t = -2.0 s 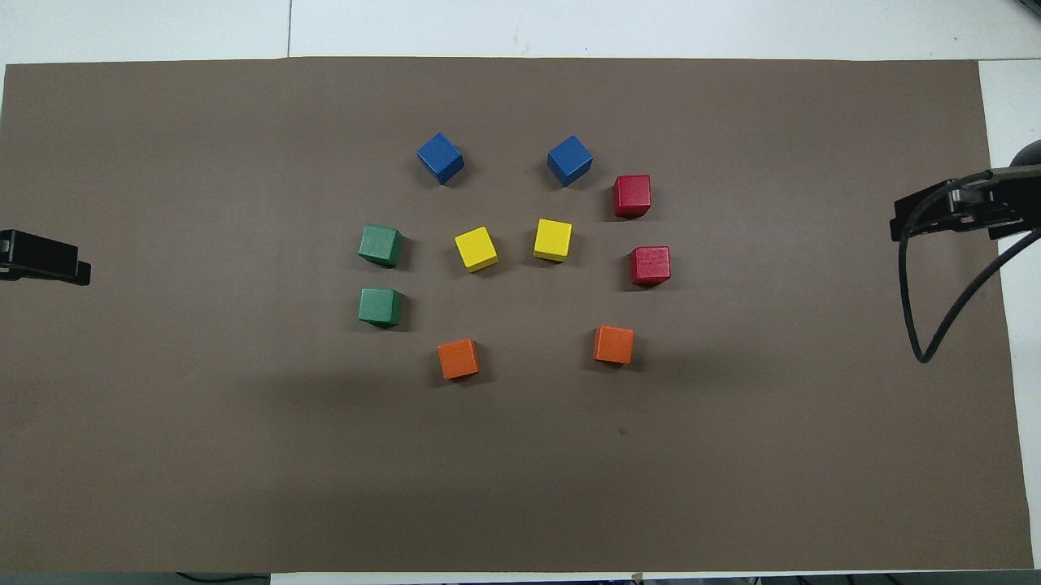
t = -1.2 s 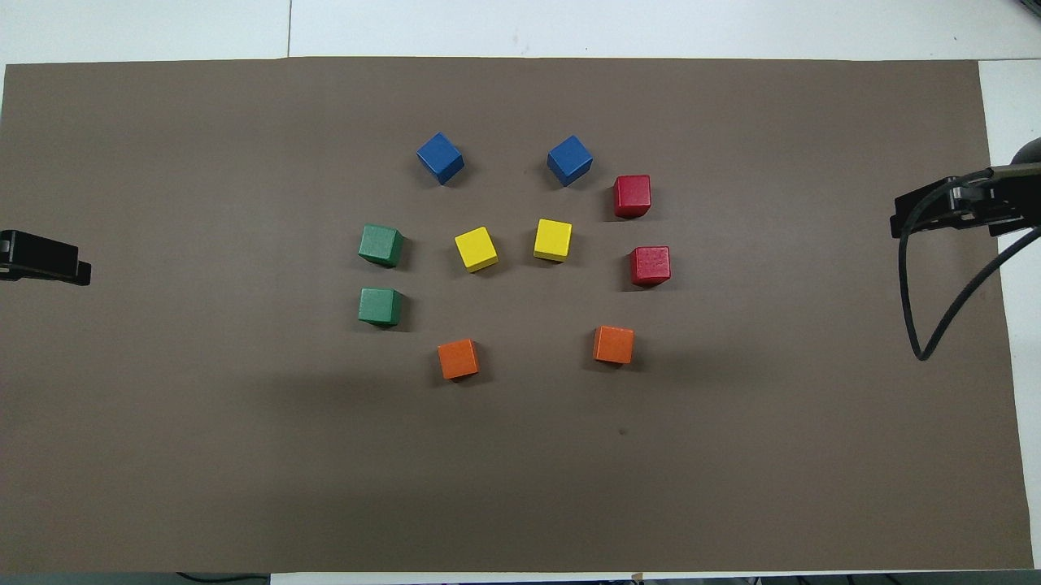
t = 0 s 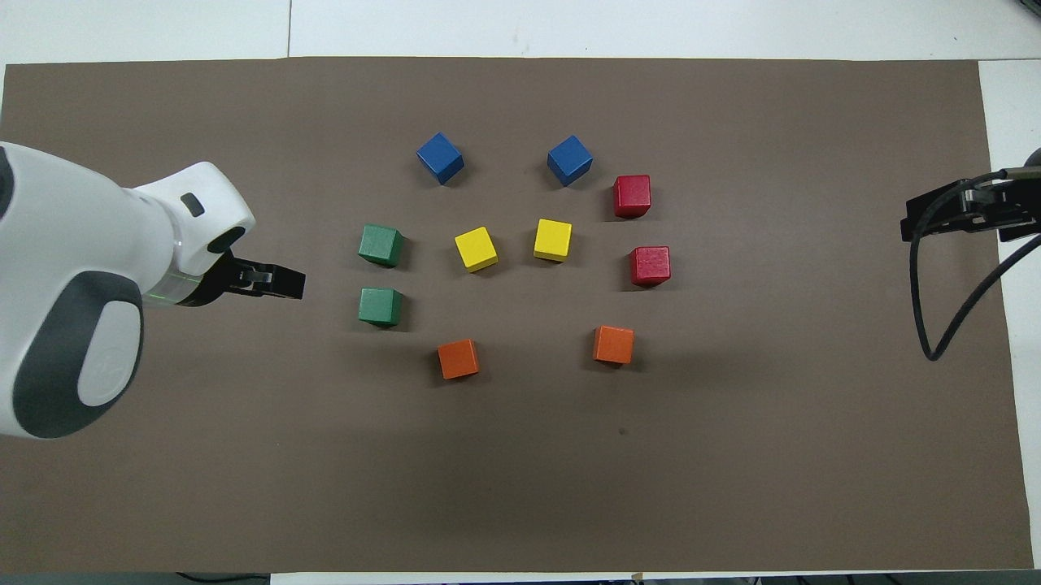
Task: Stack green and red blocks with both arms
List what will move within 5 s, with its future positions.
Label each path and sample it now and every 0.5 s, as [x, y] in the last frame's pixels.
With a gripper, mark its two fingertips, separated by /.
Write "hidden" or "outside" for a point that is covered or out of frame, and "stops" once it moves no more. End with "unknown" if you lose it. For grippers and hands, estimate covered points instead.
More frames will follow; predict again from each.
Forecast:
green block: [379, 305] [379, 305] [379, 305] [379, 305] [379, 305] [383, 307] [369, 295] [219, 277] [124, 290] [127, 317] [130, 328]
red block: [651, 265] [651, 265] [651, 265] [651, 265] [651, 265] [651, 265] [651, 265] [651, 265] [651, 265] [651, 265] [683, 248]
robot's left gripper: [289, 285]/[216, 278] [357, 301]/[294, 289] [387, 309]/[329, 297] [395, 305]/[339, 294] [402, 309]/[349, 297] [403, 318]/[370, 311] [385, 308]/[351, 303] [250, 274]/[209, 276] [108, 311]/[69, 311] [147, 327]/[112, 326] [150, 337]/[116, 337]
robot's right gripper: [1001, 231]/[909, 230] [997, 249]/[905, 249] [998, 254]/[906, 254] [946, 240]/[861, 240] [826, 234]/[753, 233] [732, 241]/[668, 240] [715, 250]/[654, 251] [697, 261]/[639, 263] [685, 265]/[628, 267] [675, 267]/[635, 268] [703, 250]/[668, 251]

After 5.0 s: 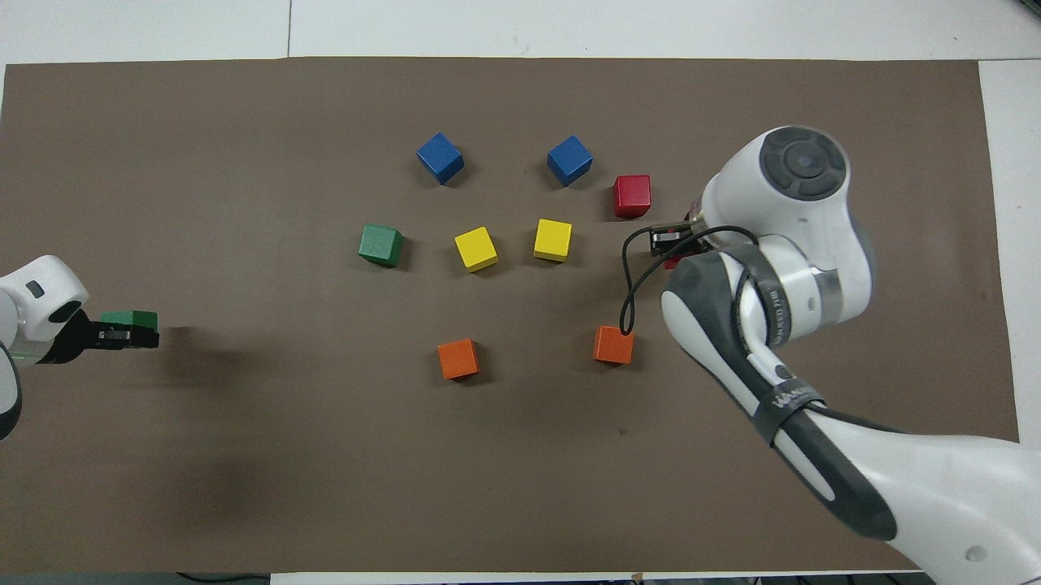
green block: [130, 328] [139, 328] [149, 330] stops
red block: [680, 249] [818, 221] [806, 232] [800, 245] [800, 251] [801, 252] [802, 252] hidden [802, 252] stops
robot's left gripper: [150, 337]/[116, 337] [160, 335]/[126, 339] [167, 339]/[134, 341] [171, 336]/[138, 338] [177, 335]/[135, 337] [163, 317]/[104, 318] [220, 242]/[154, 232] [352, 238]/[294, 223] [394, 241]/[340, 224] [403, 249]/[352, 232] [398, 257]/[357, 243]
robot's right gripper: [700, 251]/[665, 253] [840, 221]/[804, 224] [829, 231]/[795, 235] [816, 248]/[783, 252] [822, 253]/[787, 256] [852, 244]/[792, 249] [810, 202]/[740, 199] [716, 200]/[653, 196] [712, 186]/[651, 188] [686, 181]/[626, 185] [672, 171]/[615, 175]

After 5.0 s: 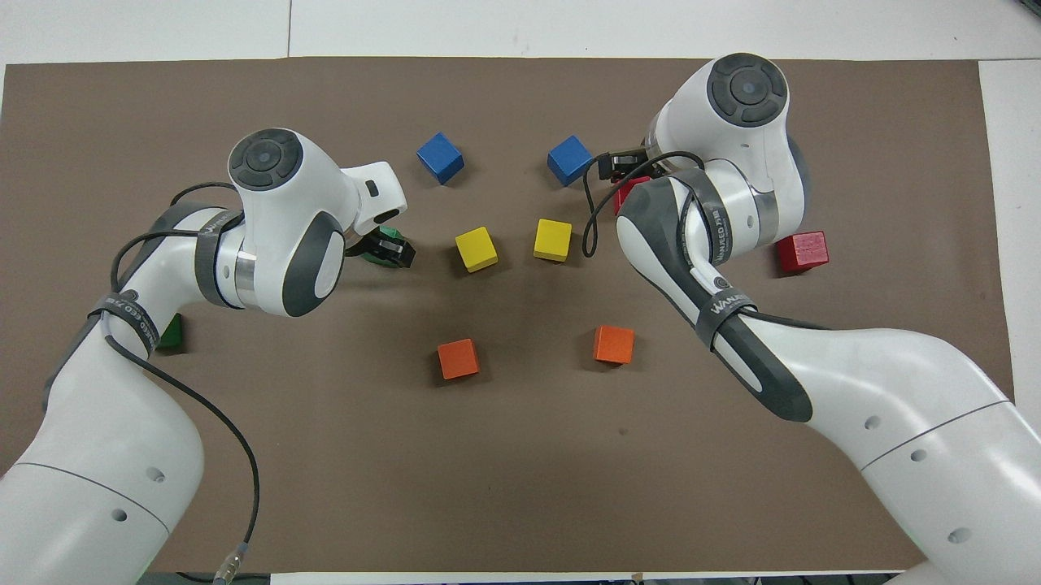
green block: [381, 245] [332, 236] [276, 229] [133, 260] [73, 292] [112, 310] [125, 319] stops
red block: [633, 195] [633, 195] [633, 195] [662, 198] [746, 208] [843, 228] [834, 234] [828, 240] stops
robot's left gripper: [399, 257]/[357, 242] [390, 255]/[361, 245] [288, 239]/[252, 232] [129, 271]/[93, 263] [94, 306]/[58, 301] [131, 318]/[96, 319] [145, 322]/[110, 327] [149, 323]/[114, 329] [150, 324]/[115, 329] [162, 330]/[103, 337] [140, 312]/[77, 319]
robot's right gripper: [672, 171]/[615, 175] [667, 173]/[611, 177] [653, 188]/[599, 191] [663, 198]/[631, 200] [786, 210]/[747, 213] [866, 224]/[829, 227] [854, 234]/[819, 238] [843, 242]/[808, 247] stops

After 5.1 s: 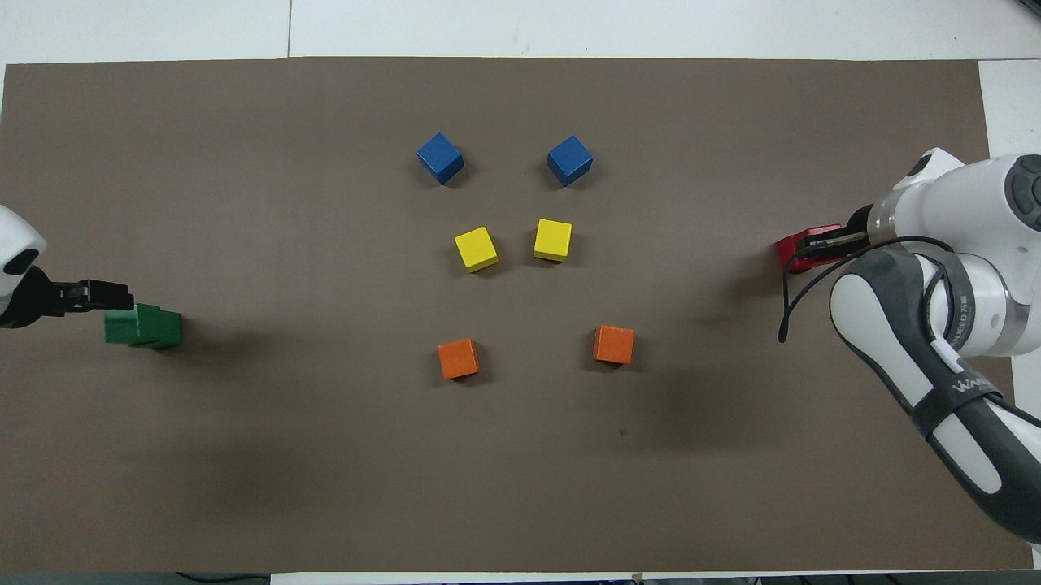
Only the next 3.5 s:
robot's left gripper: [121, 299]/[55, 306] [73, 269]/outside [56, 260]/outside [49, 270]/outside [63, 274]/outside [90, 274]/outside stops
robot's right gripper: [836, 245]/[803, 250] [838, 246]/[804, 250] [838, 240]/[804, 245] [843, 239]/[799, 246] [859, 238]/[798, 247] [945, 236]/[867, 245] [1037, 284]/[942, 293] [1015, 282]/[922, 295]

